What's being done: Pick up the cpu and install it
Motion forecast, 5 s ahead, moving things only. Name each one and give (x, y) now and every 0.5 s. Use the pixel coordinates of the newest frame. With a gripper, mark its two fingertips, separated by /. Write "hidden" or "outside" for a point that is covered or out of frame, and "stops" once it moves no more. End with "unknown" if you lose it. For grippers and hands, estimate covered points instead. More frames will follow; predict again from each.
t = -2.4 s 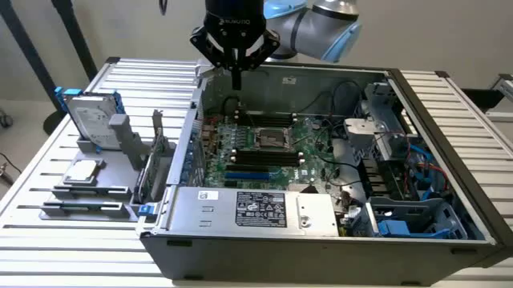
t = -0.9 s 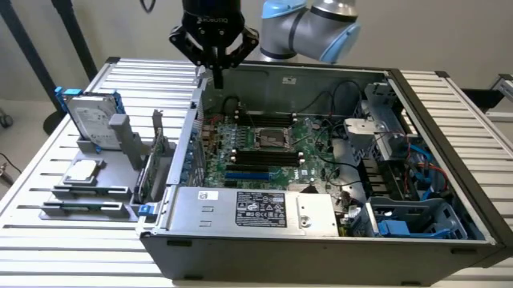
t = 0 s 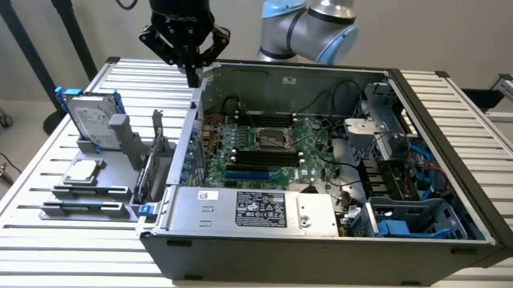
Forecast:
gripper: (195, 85)/(194, 85) (180, 85)/(180, 85) (166, 84)/(166, 84) (152, 85)/(152, 85) (137, 85)/(136, 85) (121, 85)/(120, 85) (107, 86)/(107, 86) (95, 89)/(95, 89) (84, 92)/(84, 92) (71, 95)/(71, 94) (60, 97)/(59, 97)

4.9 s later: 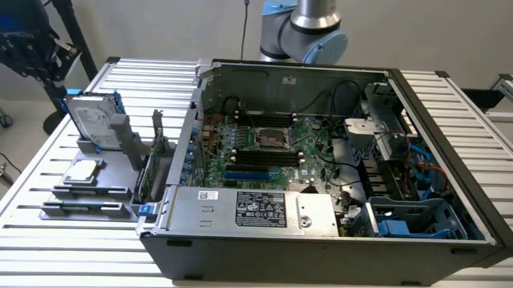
gripper: (61, 96)/(61, 96) (58, 99)/(57, 99) (58, 99)/(57, 99) (58, 99)/(57, 99) (58, 99)/(57, 99) (62, 99)/(53, 98) (69, 100)/(46, 99) (73, 104)/(44, 102) (74, 108)/(45, 106) (72, 112)/(44, 110) (73, 115)/(45, 113)

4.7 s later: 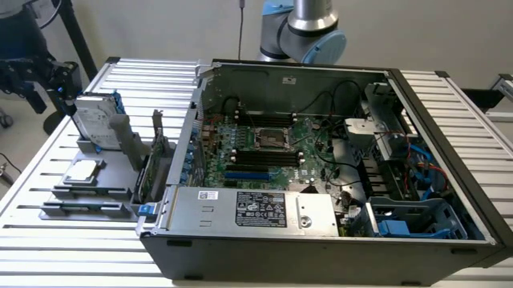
gripper: (72, 113)/(44, 111) (74, 117)/(46, 115) (76, 121)/(48, 119) (77, 126)/(50, 124) (77, 132)/(50, 131) (78, 138)/(51, 136) (82, 142)/(55, 140) (84, 145)/(58, 143) (86, 148)/(60, 147) (88, 151)/(62, 150) (90, 154)/(64, 153)

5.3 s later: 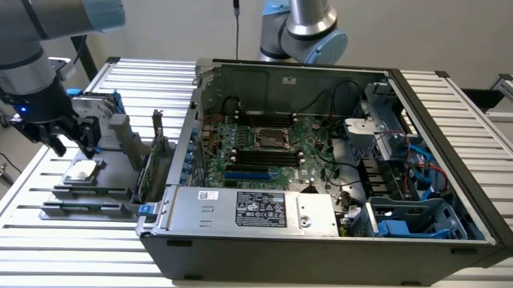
gripper: (91, 156)/(65, 155) (94, 159)/(65, 157) (95, 163)/(67, 161) (97, 166)/(68, 165) (97, 168)/(69, 167) stops

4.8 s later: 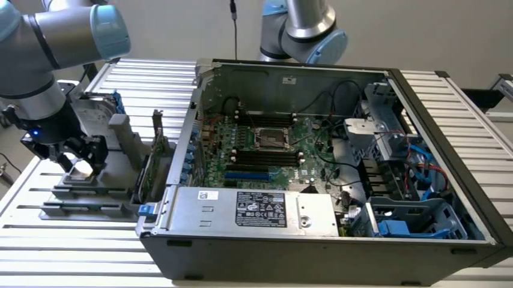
silver square CPU: (83, 170) (83, 170) (83, 170) (83, 170) (83, 170) (82, 169) (81, 165) (78, 158) (76, 150) (73, 143) (72, 135)
gripper: (99, 171)/(71, 170) (98, 171)/(71, 170) (98, 172)/(71, 170) (98, 172)/(71, 170) (96, 172)/(74, 171) (95, 171)/(73, 170) (93, 168)/(71, 166) (88, 161)/(65, 159) (85, 154)/(61, 152) (86, 146)/(61, 144) (87, 138)/(62, 136)

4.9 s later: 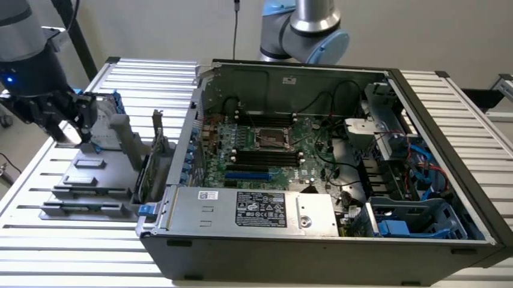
silver square CPU: (71, 137) (73, 128) (77, 119) (83, 110) (93, 104) (105, 101) (120, 100) (134, 99) (149, 98) (163, 98) (177, 97)
gripper: (87, 139)/(62, 138) (89, 131)/(63, 129) (92, 121)/(65, 120) (100, 112)/(72, 110) (111, 106)/(82, 104) (124, 103)/(95, 101) (138, 102)/(109, 100) (152, 102)/(123, 100) (166, 101)/(138, 99) (180, 100)/(152, 98) (194, 99)/(166, 97)

